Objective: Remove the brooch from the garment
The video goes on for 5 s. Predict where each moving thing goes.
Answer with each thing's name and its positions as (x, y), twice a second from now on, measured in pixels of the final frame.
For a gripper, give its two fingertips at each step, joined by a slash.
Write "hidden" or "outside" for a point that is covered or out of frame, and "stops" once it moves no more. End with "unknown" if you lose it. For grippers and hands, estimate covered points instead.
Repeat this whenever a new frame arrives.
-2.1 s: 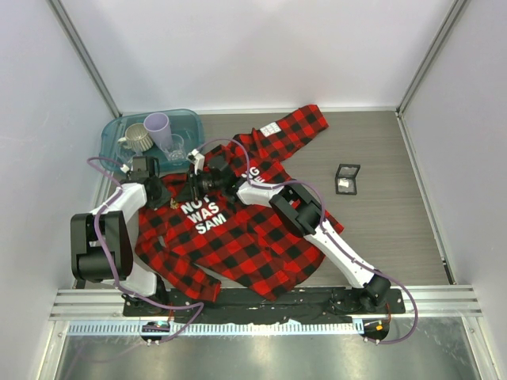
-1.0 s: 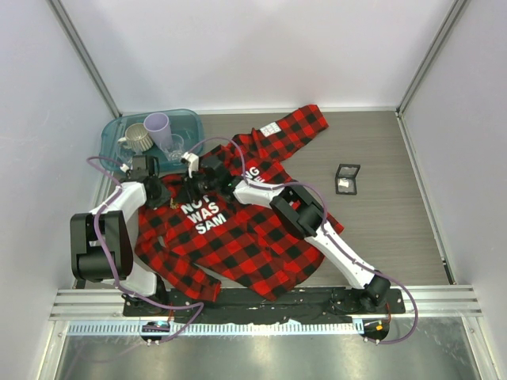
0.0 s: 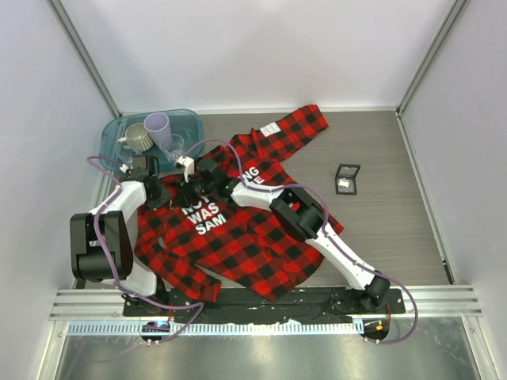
small gold brooch: (173, 204) (171, 207) (163, 202) (181, 189) (239, 185) (252, 188) (255, 192) (257, 195) (258, 198) stops
robot's left gripper: (167, 203)/(167, 203) (163, 202)/(163, 202) (152, 204)/(152, 204) (169, 185)/(169, 185) (237, 180)/(237, 180) (248, 184)/(248, 184) (249, 187)/(249, 187) (252, 191)/(252, 191) (254, 191)/(254, 191) (254, 194)/(256, 195) (256, 194)/(257, 194)
robot's right gripper: (172, 207)/(175, 204) (178, 208)/(184, 203) (181, 197)/(188, 192) (196, 188)/(205, 184) (250, 205)/(262, 199) (253, 211)/(264, 207) (262, 189)/(271, 189) (262, 192)/(265, 191) (260, 195)/(261, 194) stops

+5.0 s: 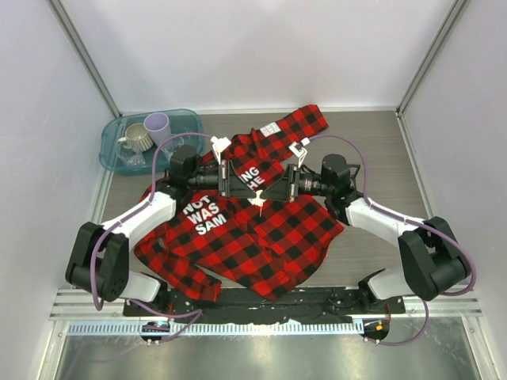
robot's right gripper: (261, 196)/(261, 196) (261, 197)/(265, 195) (250, 216)/(256, 214) (246, 191)/(252, 191) (254, 171)/(265, 171) (264, 200)/(271, 199) (260, 194)/(263, 194) (257, 197)/(260, 197) (257, 198)/(258, 198) stops

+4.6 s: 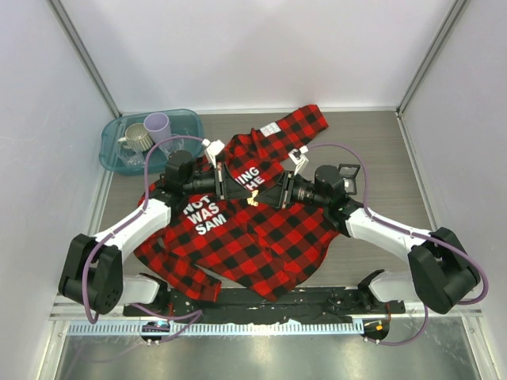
robot's right gripper: (256, 198)/(257, 198) (255, 202)/(256, 202) (258, 206)/(263, 205) (262, 204)/(266, 203) (262, 198)/(265, 198) (262, 198)/(263, 198) (261, 198)/(262, 198) (260, 201)/(261, 201) (260, 201)/(261, 201) (262, 201)/(263, 202) (266, 201)/(269, 202)

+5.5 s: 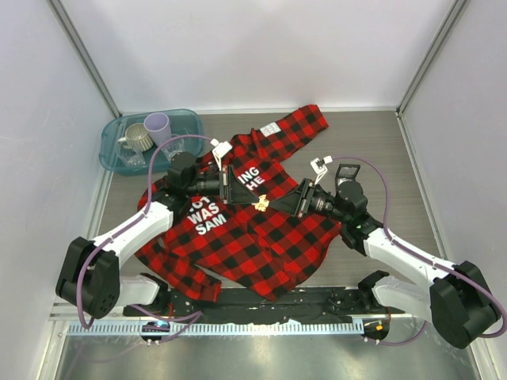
small gold brooch: (261, 203) (267, 199) (274, 195) (306, 187) hidden hidden (344, 185) (345, 185) (345, 186) (345, 186) hidden
robot's left gripper: (259, 198)/(259, 198) (260, 199)/(260, 199) (259, 199)/(260, 200) (246, 193)/(255, 195) (242, 196)/(252, 196) (242, 196)/(252, 197) (243, 196)/(253, 197) (243, 196)/(253, 198) (243, 197)/(253, 198) (243, 197)/(253, 198) (236, 191)/(248, 194)
robot's right gripper: (270, 203)/(272, 203) (268, 203)/(269, 203) (270, 203)/(270, 203) (308, 186)/(308, 186) (355, 190)/(355, 190) (355, 181)/(355, 181) (353, 180)/(353, 180) (353, 181)/(353, 181) (348, 181)/(352, 180) (338, 179)/(345, 178) (331, 182)/(342, 182)

